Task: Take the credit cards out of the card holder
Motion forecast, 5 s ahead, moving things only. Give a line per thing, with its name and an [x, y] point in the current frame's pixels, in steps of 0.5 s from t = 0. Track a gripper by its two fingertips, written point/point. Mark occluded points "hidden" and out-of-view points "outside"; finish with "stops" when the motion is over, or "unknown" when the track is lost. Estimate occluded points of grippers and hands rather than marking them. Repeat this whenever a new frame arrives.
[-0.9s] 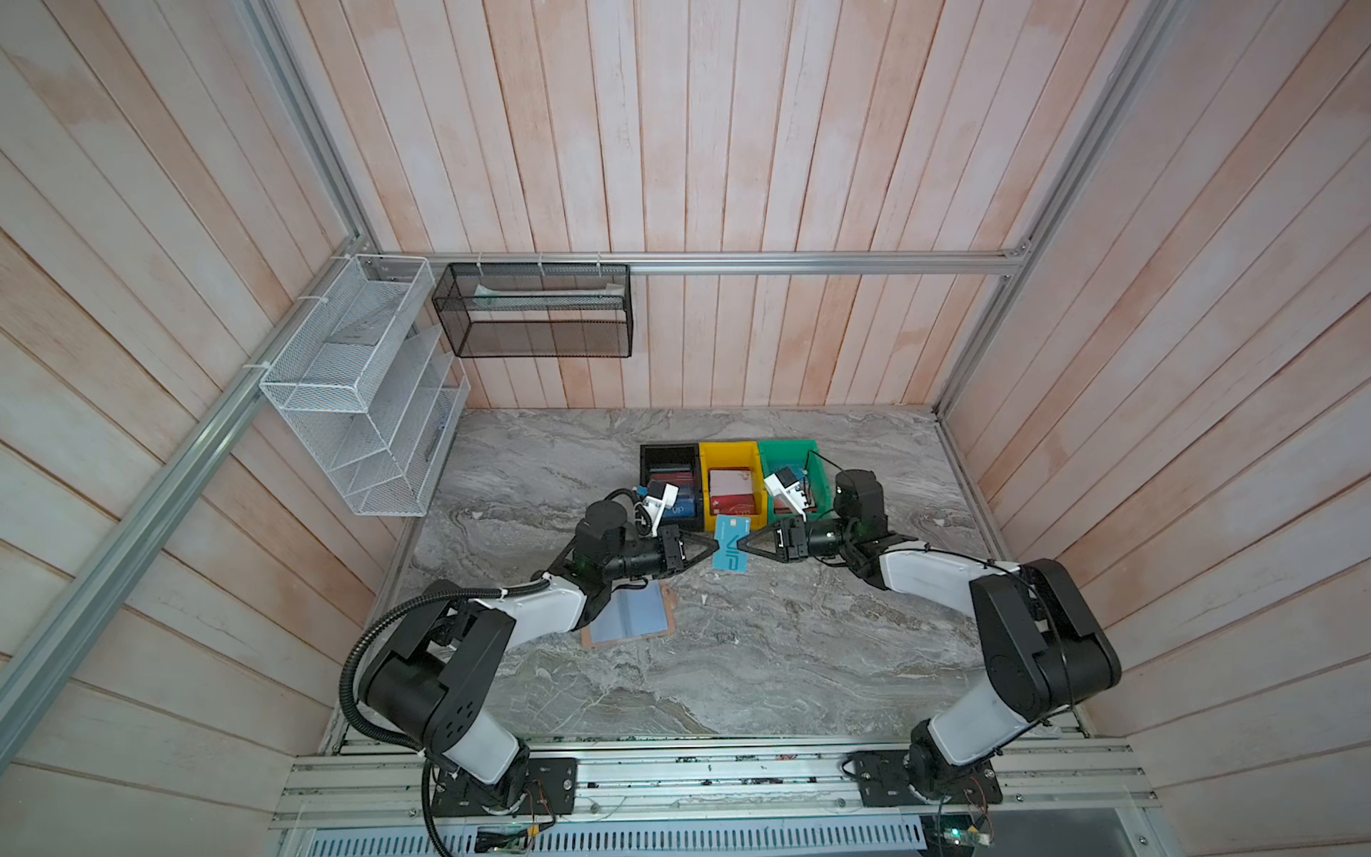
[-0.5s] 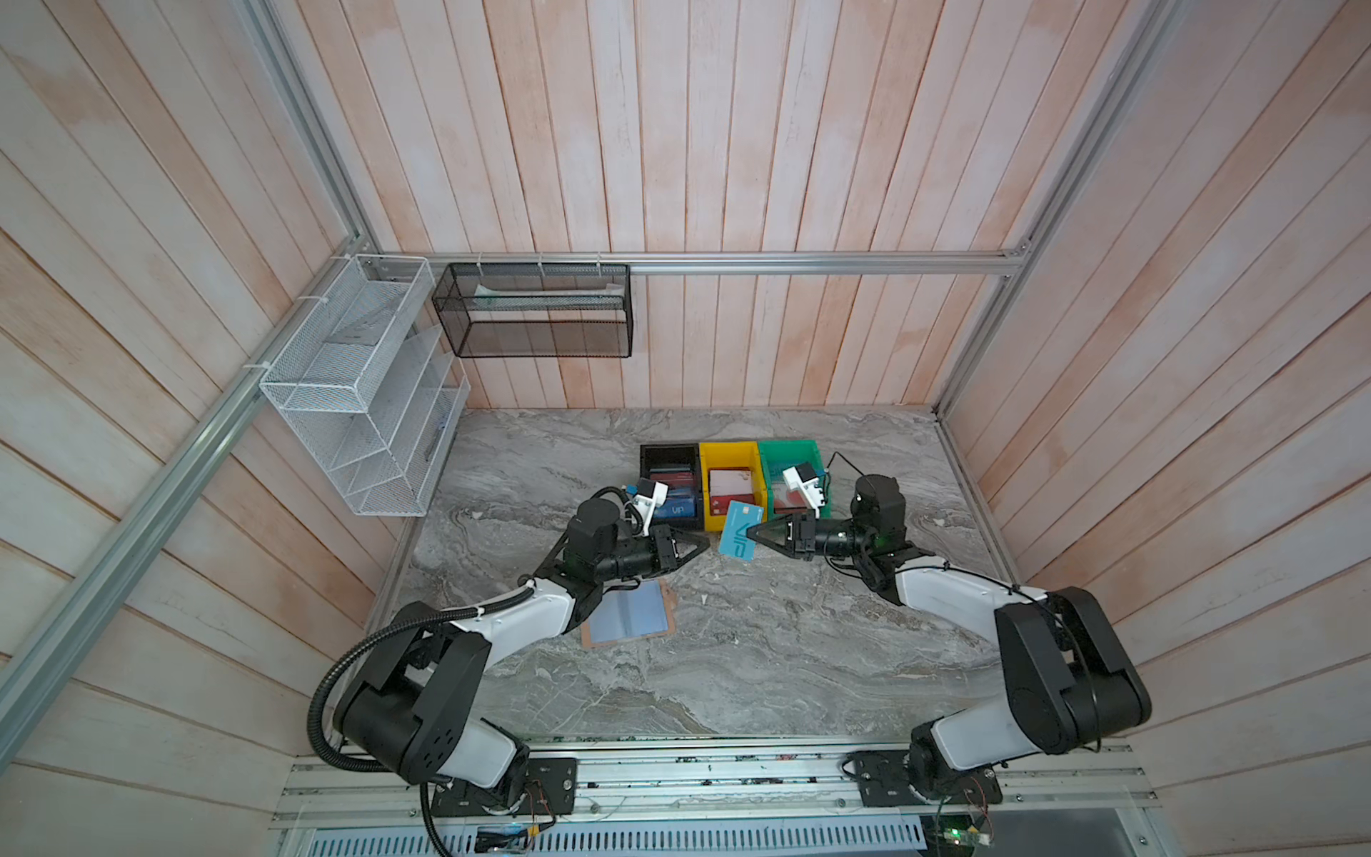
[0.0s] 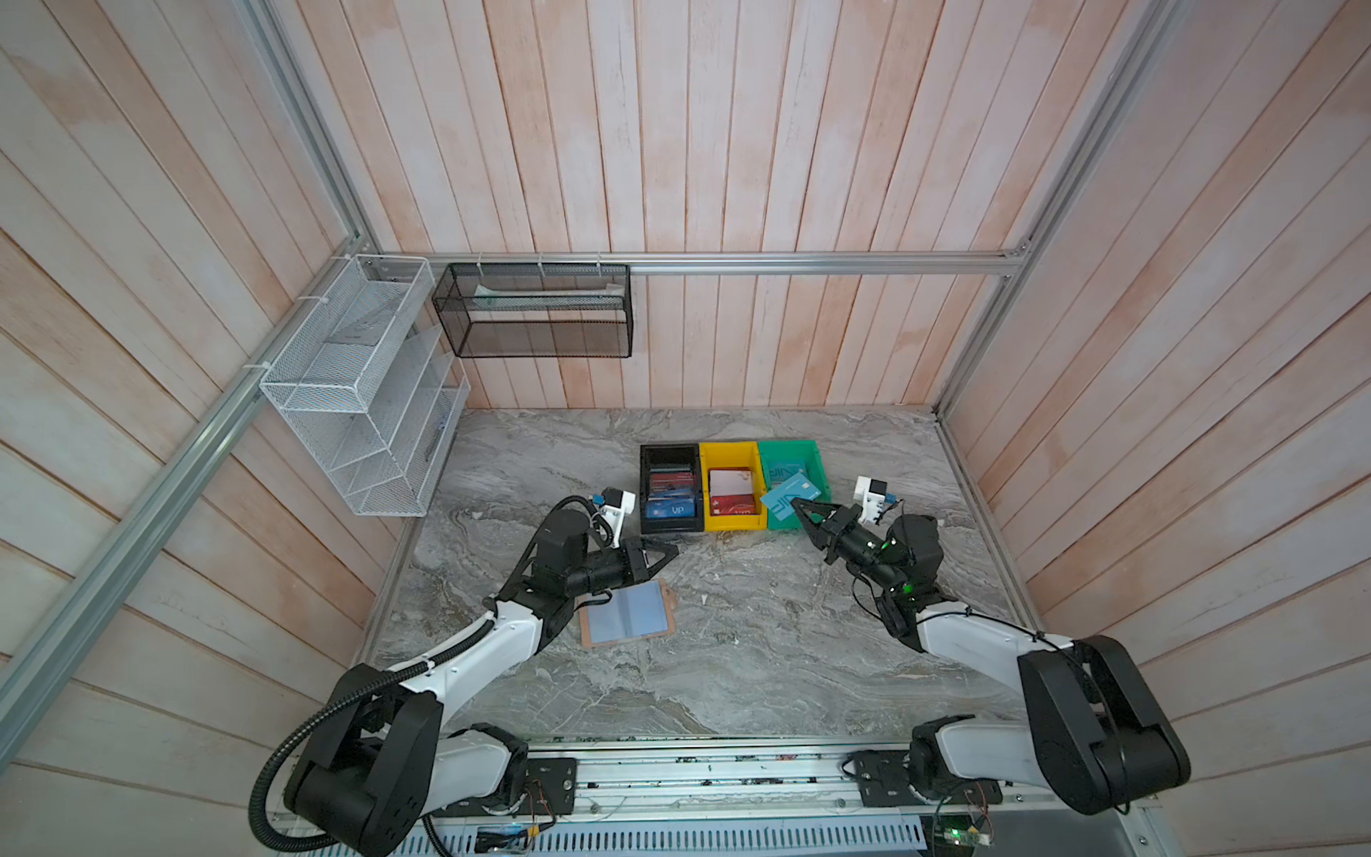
light blue credit card: [791, 495] [793, 491] [793, 481] [793, 474] [790, 466] [788, 469] stops
robot's right gripper: [794, 501]/[794, 501] [795, 500]/[795, 501] [798, 487]/[798, 488] [799, 472]/[799, 473] [799, 453]/[799, 453] [794, 464]/[794, 464] [791, 465]/[790, 466] [788, 461]/[788, 464] [786, 458]/[786, 464] [791, 448]/[789, 488] [819, 441]/[818, 480]

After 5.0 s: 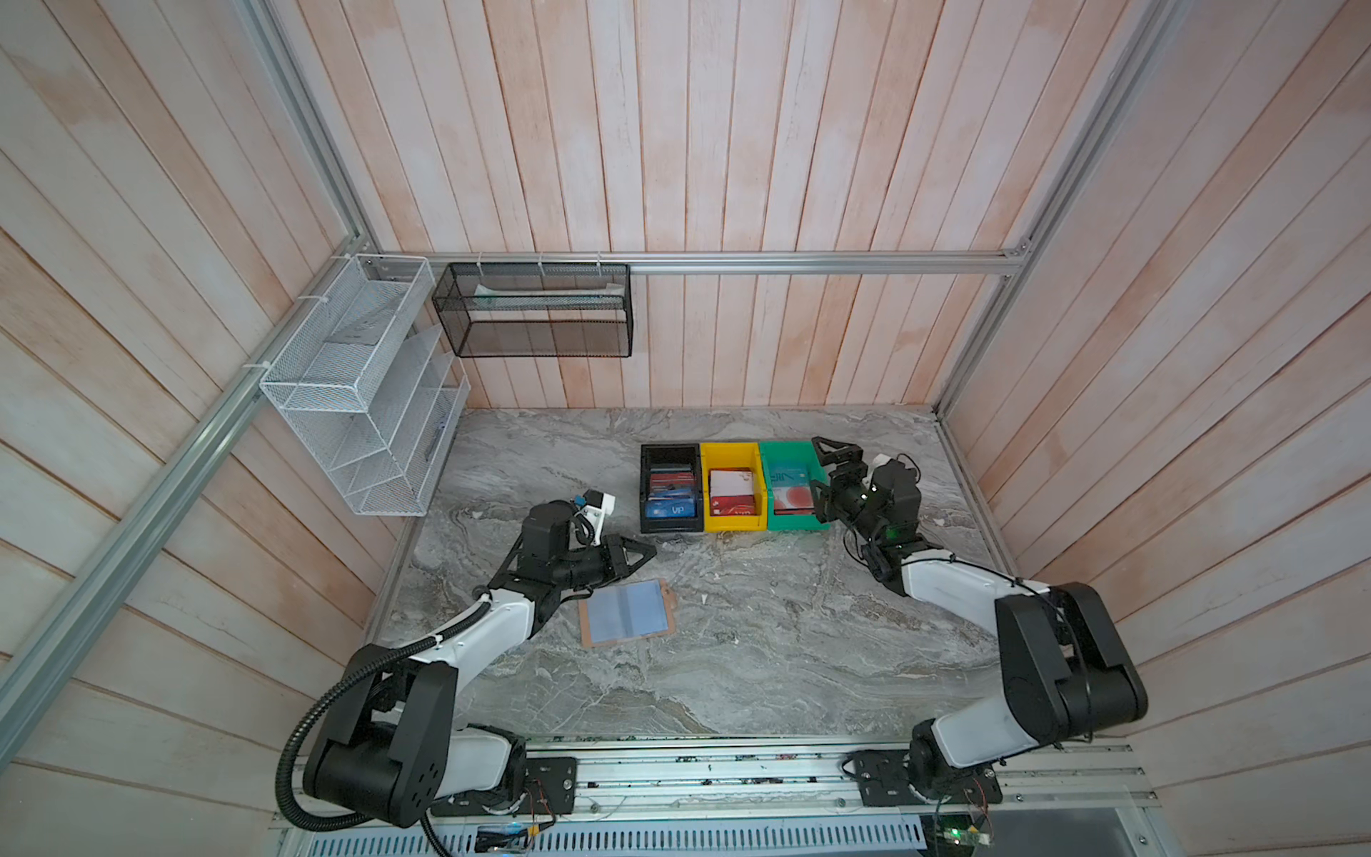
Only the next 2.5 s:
robot's left gripper: [652, 553]/[655, 551] [586, 530]/[601, 525] [519, 522]/[555, 514] [495, 537]/[534, 530] [498, 533]/[534, 527] [496, 525]/[546, 518]
robot's right gripper: [816, 440]/[813, 480] [876, 461]/[917, 474] [877, 554]/[933, 557] [874, 534]/[929, 537] [870, 525]/[922, 528] [874, 513]/[926, 517]

